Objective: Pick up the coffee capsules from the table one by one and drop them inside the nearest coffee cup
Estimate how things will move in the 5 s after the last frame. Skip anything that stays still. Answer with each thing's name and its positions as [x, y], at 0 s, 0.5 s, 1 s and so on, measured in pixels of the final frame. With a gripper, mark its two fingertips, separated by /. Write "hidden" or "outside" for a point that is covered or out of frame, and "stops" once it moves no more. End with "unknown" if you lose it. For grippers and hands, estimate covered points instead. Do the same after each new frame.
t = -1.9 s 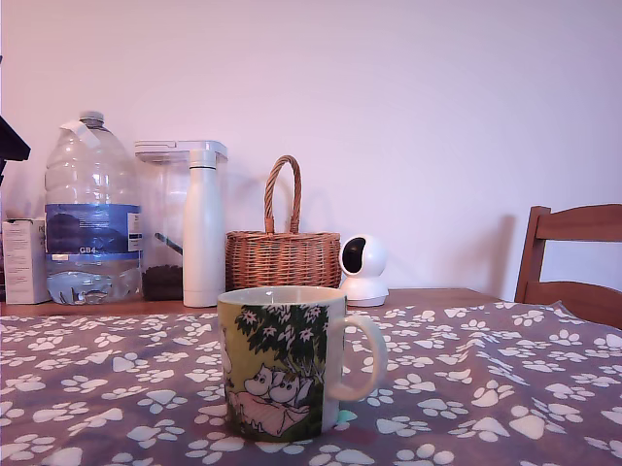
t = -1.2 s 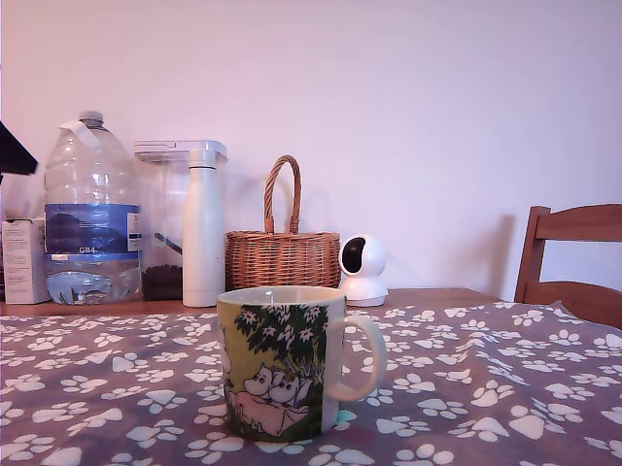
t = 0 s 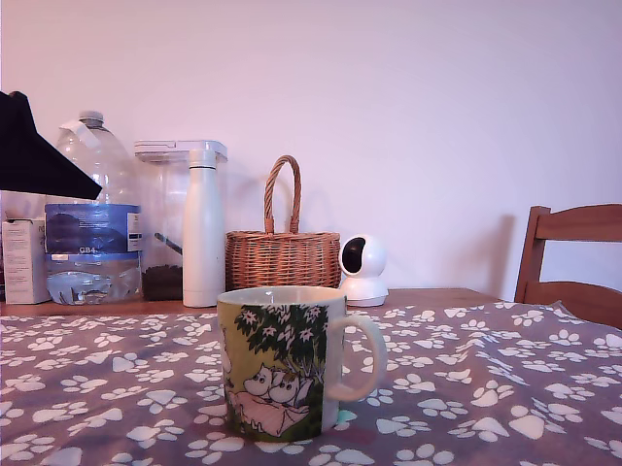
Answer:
gripper: [96, 188]/[96, 188] [103, 210]/[119, 212] [150, 220]/[167, 223] [163, 245]/[178, 250] [167, 283]/[183, 289] [182, 294]/[200, 297] [213, 306]/[233, 308] [234, 312]/[256, 315] [242, 313]/[265, 315] [275, 323]/[299, 325] [296, 330]/[322, 332]

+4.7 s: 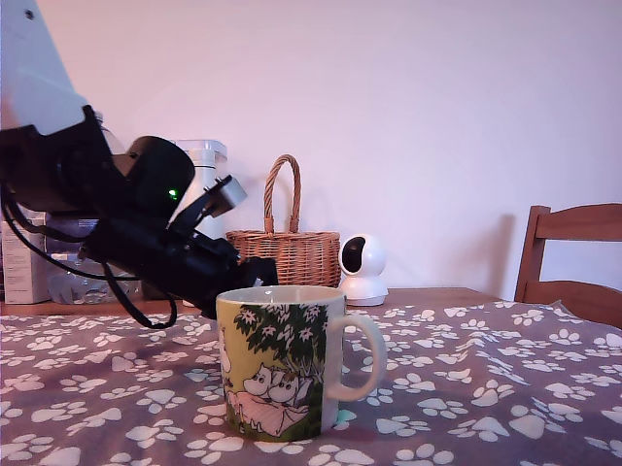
mint green coffee capsule: hidden hidden hidden hidden hidden [288, 276] [263, 245] [252, 217] [238, 233] [231, 249] [248, 256]
gripper: [285, 322]/[310, 324] [303, 327]/[328, 328] [302, 333]/[320, 335] [305, 334]/[316, 336] [303, 326]/[313, 327] [290, 287]/[300, 287] [267, 248]/[276, 248] [257, 231]/[266, 229] [244, 246]/[253, 244] [236, 269]/[246, 269] [237, 247]/[248, 246]

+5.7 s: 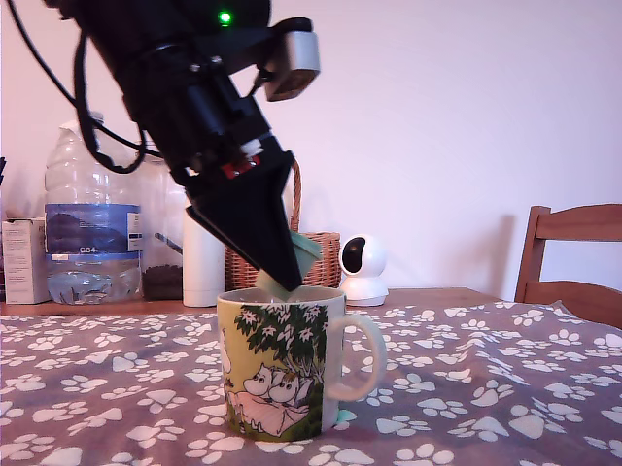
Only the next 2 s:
gripper: [283, 281]/[293, 285] [276, 289]/[287, 294] [290, 273]/[320, 280] [332, 200]/[344, 194] [337, 129]/[337, 129]

